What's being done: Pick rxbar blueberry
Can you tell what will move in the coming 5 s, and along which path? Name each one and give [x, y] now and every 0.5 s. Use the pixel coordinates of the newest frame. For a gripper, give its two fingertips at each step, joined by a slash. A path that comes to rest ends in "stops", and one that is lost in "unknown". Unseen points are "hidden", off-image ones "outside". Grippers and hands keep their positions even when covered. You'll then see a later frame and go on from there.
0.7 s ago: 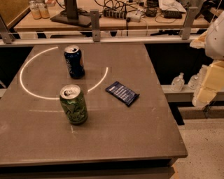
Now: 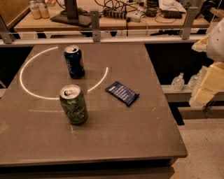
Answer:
robot gripper: [193, 105]/[193, 47] [182, 113]/[200, 60] [171, 117]/[200, 66] [164, 118]/[198, 69] [153, 127]/[185, 74] [137, 133]/[168, 81] [120, 127]/[157, 83] [108, 120]/[147, 84] [105, 114]/[142, 80] [103, 108]/[137, 77] [107, 103]/[133, 80]

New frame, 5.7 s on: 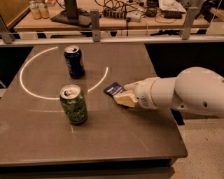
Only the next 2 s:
blue rxbar snack bar: [121, 95] [119, 91] [116, 82] [111, 83] [100, 111]
robot gripper: [115, 98]/[125, 87] [115, 93]/[124, 83] [113, 85]/[121, 73] [111, 76]/[118, 66] [112, 73]/[113, 69]

